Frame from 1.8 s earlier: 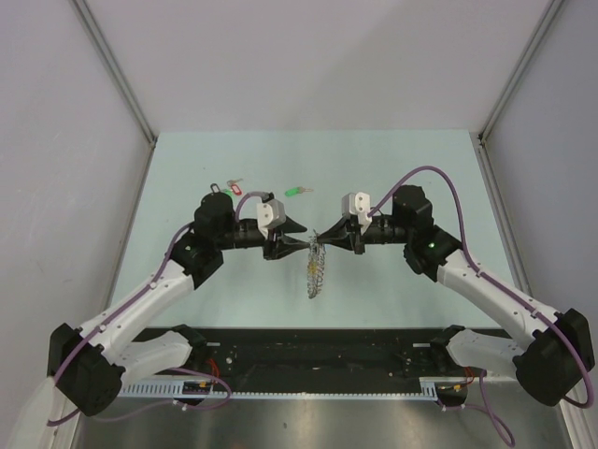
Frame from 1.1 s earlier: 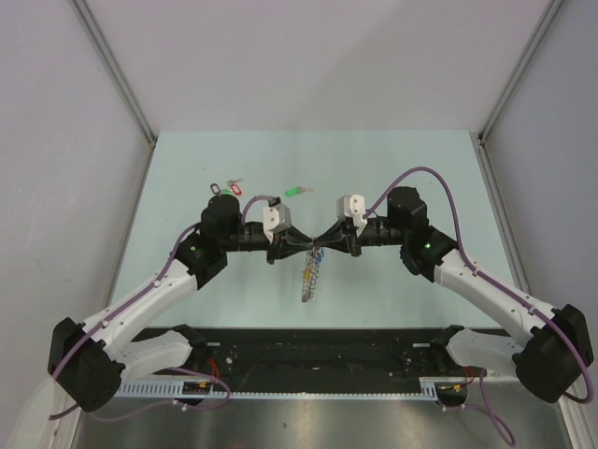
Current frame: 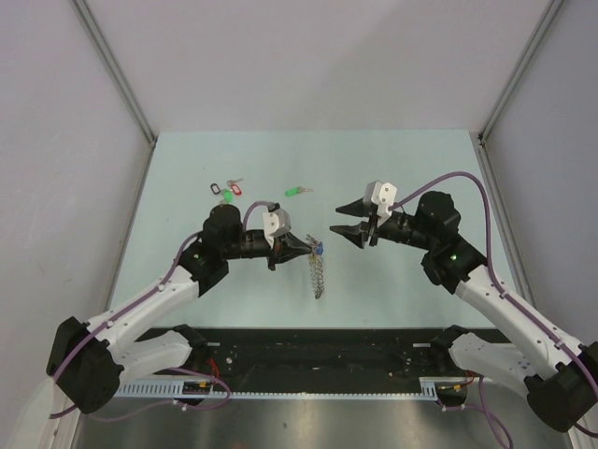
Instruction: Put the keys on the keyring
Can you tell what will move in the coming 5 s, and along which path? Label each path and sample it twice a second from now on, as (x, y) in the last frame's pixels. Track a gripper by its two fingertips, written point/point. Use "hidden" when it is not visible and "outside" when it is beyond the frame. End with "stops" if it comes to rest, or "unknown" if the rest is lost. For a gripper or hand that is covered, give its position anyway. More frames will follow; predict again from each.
large metal keyring disc with blue and yellow tags: (317, 268) (319, 268) (314, 273) (313, 272) (285, 248) (263, 246) (248, 252) (249, 257) (242, 257) (242, 255) (247, 256)
robot's left gripper: (312, 250)/(312, 250) (312, 247)/(312, 247) (313, 247)/(313, 247) (312, 248)/(312, 248) (284, 226)/(284, 226) (242, 229)/(242, 229) (232, 235)/(232, 235) stops
robot's right gripper: (330, 226)/(335, 210) (326, 241)/(329, 225) (323, 248)/(325, 231) (329, 218)/(337, 206) (328, 204)/(338, 196) (307, 189)/(316, 186) (301, 194)/(307, 193) (297, 194)/(304, 193) (295, 185)/(300, 185) stops

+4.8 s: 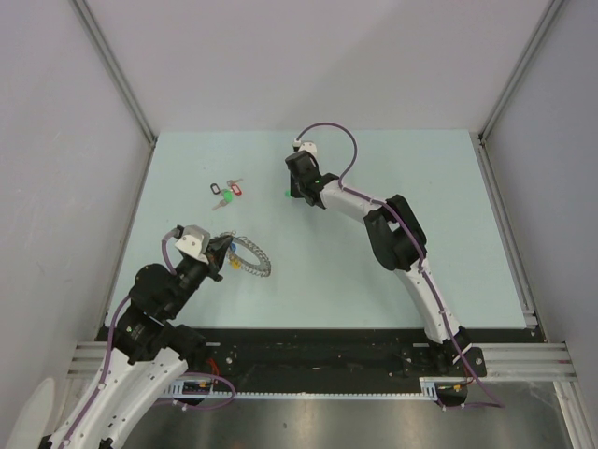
large metal keyring disc with blue and yellow tags: (247, 255) (247, 256) (246, 257) (247, 259) (261, 262) (272, 265) (282, 268) (292, 275) (300, 285) stops
key with green tag: (298, 191) (298, 191) (300, 192) (315, 200) (327, 212) (325, 230) (324, 247) (320, 262) (315, 267) stops
robot's left gripper: (231, 236)/(231, 236) (231, 236)/(231, 236) (231, 236)/(231, 236) (234, 237)/(234, 237) (255, 244)/(255, 244) (281, 245)/(281, 245) (294, 242)/(294, 242) (294, 258)/(294, 258) (297, 263)/(297, 263) stops
robot's right gripper: (297, 189)/(299, 188) (298, 188)/(299, 188) (302, 190)/(302, 190) (322, 199)/(322, 199) (331, 207)/(331, 207) (337, 215)/(337, 215) (335, 238)/(335, 238) (319, 259)/(319, 259) (314, 263)/(314, 263) stops

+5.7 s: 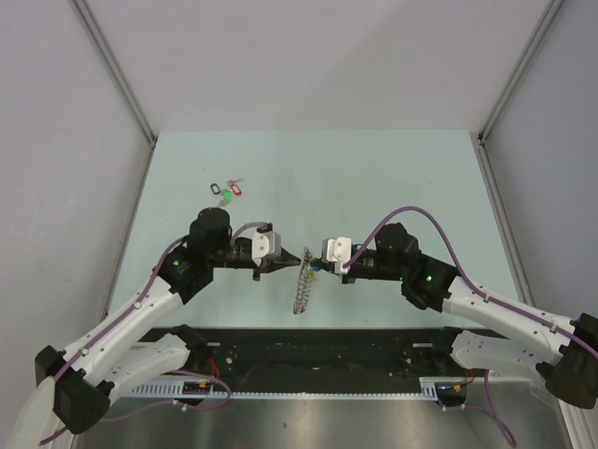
large metal keyring disc with blue and yellow tags: (304, 283) (301, 279) (275, 284) (264, 282) (262, 284) (261, 285) (260, 284) (260, 285) (262, 285) (264, 286) (270, 289)
key with green tag: (311, 268) (320, 259) (345, 259) (351, 268) (346, 269) (343, 268) (343, 268) (343, 268) (343, 268) (338, 264) (326, 250)
robot's left gripper: (301, 262)/(301, 262) (299, 259)/(299, 259) (272, 259)/(272, 259) (254, 261)/(254, 261) (249, 260)/(249, 260) (249, 260)/(249, 260) (250, 260)/(250, 260) (250, 260)/(250, 260) (250, 260)/(250, 260) (251, 261)/(251, 261) (260, 264)/(260, 264)
robot's right gripper: (310, 264)/(310, 264) (314, 256)/(314, 256) (349, 257)/(349, 257) (351, 264)/(351, 264) (328, 261)/(330, 257) (330, 261)/(333, 256) (333, 263)/(334, 261) (332, 262)/(333, 261) (333, 263)/(334, 263) (334, 264)/(334, 264) (327, 246)/(327, 246)

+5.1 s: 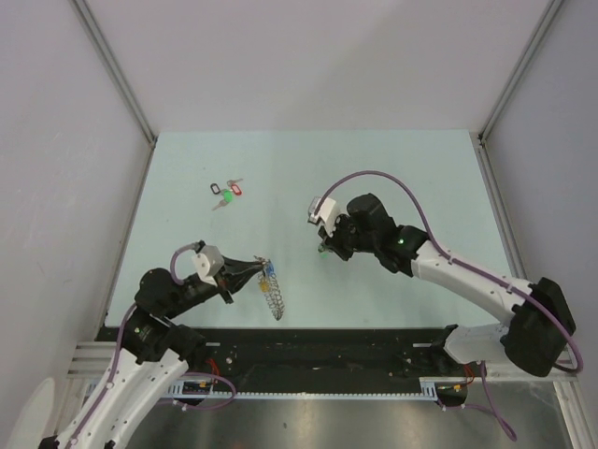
large metal keyring disc with blue and yellow tags: (271, 290) (286, 285) (301, 276) (301, 272) (298, 275) (296, 273) (297, 282) (302, 284) stops
key with green tag: (323, 248) (333, 249) (347, 251) (354, 258) (350, 255) stops
robot's left gripper: (262, 263)/(262, 263) (279, 258)/(279, 258) (294, 252)/(294, 252) (294, 236)/(294, 236) (292, 249)/(292, 249) (292, 251)/(292, 251) (293, 252)/(293, 252) (295, 254)/(295, 254) (296, 253)/(296, 253) (281, 233)/(290, 247) (250, 234)/(271, 238)
robot's right gripper: (323, 243)/(323, 243) (322, 250)/(322, 250) (350, 249)/(350, 249) (352, 256)/(352, 256) (342, 253)/(345, 249) (322, 243)/(325, 235) (304, 254)/(305, 249) (300, 257)/(300, 254) (298, 259)/(298, 254) (308, 258)/(313, 248) (337, 260)/(347, 256)

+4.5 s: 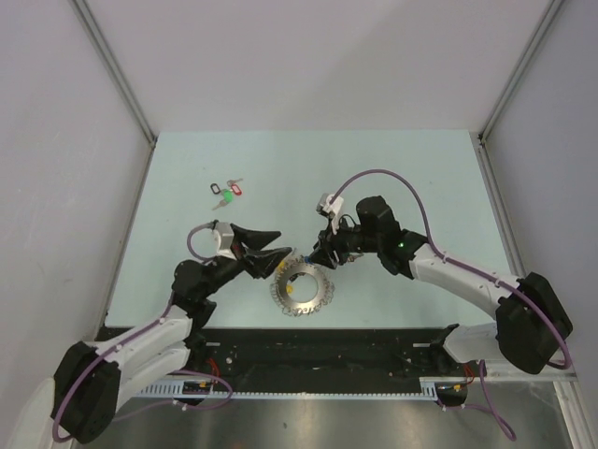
robot's left gripper: (280, 232)/(290, 247) (250, 234)/(271, 238) (272, 238)/(301, 248) (303, 256)/(319, 267) (312, 265)/(319, 271) (317, 265)/(323, 271) (321, 264)/(328, 271) (321, 260)/(322, 261) (314, 261)/(322, 266) (319, 266)/(323, 269) (320, 267)/(321, 268)
robot's right gripper: (308, 258)/(313, 248) (337, 260)/(347, 256) (355, 220)/(370, 219) (369, 229)/(386, 227) stops

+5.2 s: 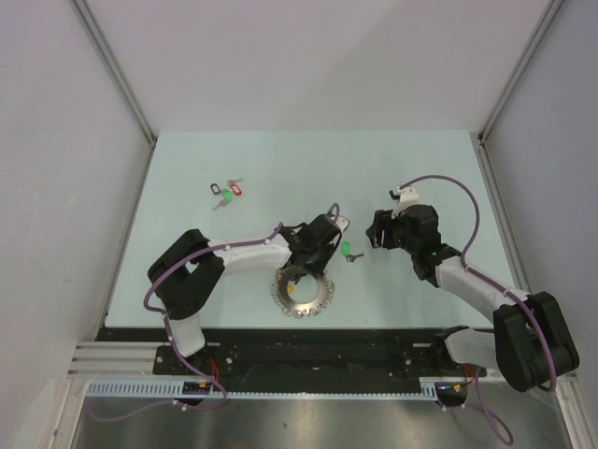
robot's left gripper: (321, 267)/(321, 267) (315, 261)/(315, 261) (311, 259)/(314, 262) (309, 253)/(317, 258) (310, 255)/(317, 260) (309, 262)/(314, 264) (309, 263)/(314, 266) (312, 264)/(313, 265) (311, 263)/(311, 263) (307, 261)/(307, 261) (311, 264)/(311, 264)
robot's right gripper: (368, 231)/(385, 227) (354, 239)/(368, 233) (352, 240)/(365, 233) (354, 239)/(367, 232) (354, 239)/(367, 232) (354, 239)/(367, 232) (354, 239)/(367, 232) (354, 239)/(367, 232) (349, 242)/(361, 234) (334, 257)/(342, 245) (328, 263)/(332, 251)

